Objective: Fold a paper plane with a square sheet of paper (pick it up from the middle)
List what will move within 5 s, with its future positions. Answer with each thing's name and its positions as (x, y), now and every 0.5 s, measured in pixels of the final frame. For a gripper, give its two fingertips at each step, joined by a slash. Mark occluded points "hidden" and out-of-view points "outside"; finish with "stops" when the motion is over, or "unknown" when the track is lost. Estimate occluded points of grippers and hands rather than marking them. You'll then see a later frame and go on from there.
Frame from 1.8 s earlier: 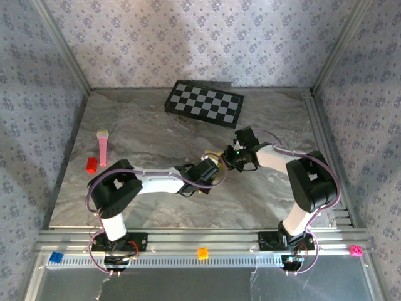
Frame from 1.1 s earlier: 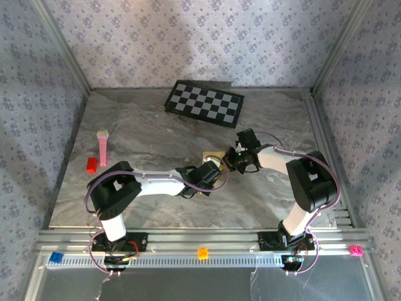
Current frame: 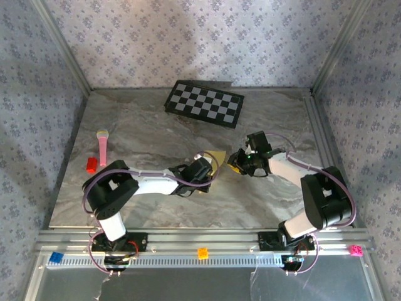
robot's right gripper: (228, 164)/(232, 167) (235, 165)/(238, 167) (230, 167)/(232, 168) (221, 172)/(222, 173) (216, 169)/(217, 170) (216, 167)/(217, 168) (216, 167)/(217, 167) (215, 166)/(217, 167) (215, 167)/(217, 168) (215, 166)/(217, 168) (220, 166)/(222, 167)

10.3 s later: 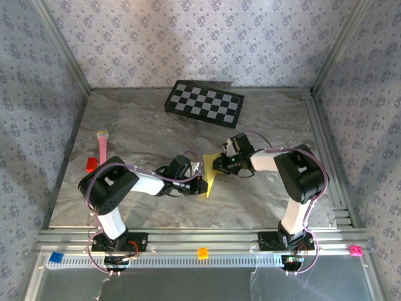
robot's left gripper: (209, 190)/(209, 190) (208, 192)/(210, 191) (201, 181)/(203, 181) (215, 177)/(215, 177) (214, 183)/(215, 183) (214, 188)/(214, 188) (211, 193)/(211, 193) (209, 190)/(209, 190) (211, 177)/(211, 177) (212, 181)/(212, 181) (210, 186)/(210, 186)

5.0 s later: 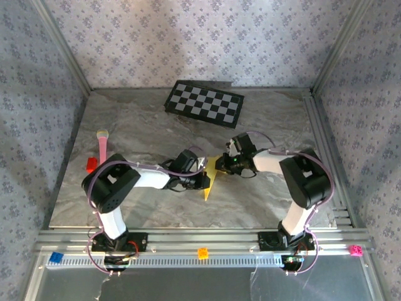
robot's left gripper: (210, 185)/(210, 185) (208, 189)/(208, 189) (207, 189)/(208, 189) (207, 189)/(207, 189) (207, 190)/(207, 190) (207, 190)/(207, 190) (206, 190)/(207, 190) (209, 180)/(210, 180) (216, 178)/(217, 178) (212, 183)/(213, 183) (203, 194)/(205, 194)
robot's right gripper: (216, 168)/(218, 169) (215, 169)/(216, 169) (210, 173)/(211, 173) (214, 170)/(215, 170) (221, 162)/(223, 163) (225, 158)/(226, 158) (218, 168)/(218, 168) stops

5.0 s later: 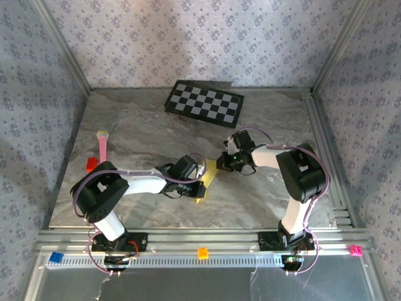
robot's left gripper: (203, 194)/(205, 195) (193, 205)/(194, 205) (190, 180)/(192, 181) (201, 179)/(202, 179) (202, 180)/(202, 180) (202, 181)/(204, 181) (198, 178)/(201, 178) (201, 183)/(204, 182) (202, 187)/(205, 186) stops
robot's right gripper: (217, 167)/(217, 167) (218, 167)/(218, 168) (219, 167)/(219, 167) (218, 167)/(218, 167) (223, 162)/(224, 162) (230, 159)/(232, 160) (227, 169)/(229, 170) (225, 169)/(228, 170) (224, 170)/(226, 171) (221, 172)/(224, 173) (221, 173)/(224, 174)

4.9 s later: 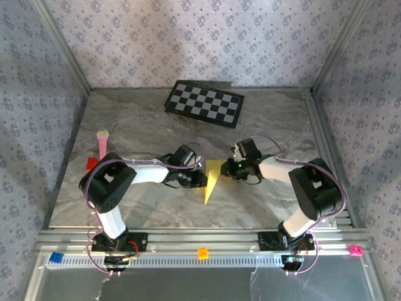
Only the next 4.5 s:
robot's left gripper: (204, 186)/(207, 185) (206, 185)/(209, 185) (210, 183)/(212, 183) (211, 183)/(213, 183) (210, 183)/(214, 182) (211, 183)/(214, 182) (210, 182)/(214, 181) (210, 182)/(214, 181) (213, 182)/(216, 181) (216, 181)/(218, 180)

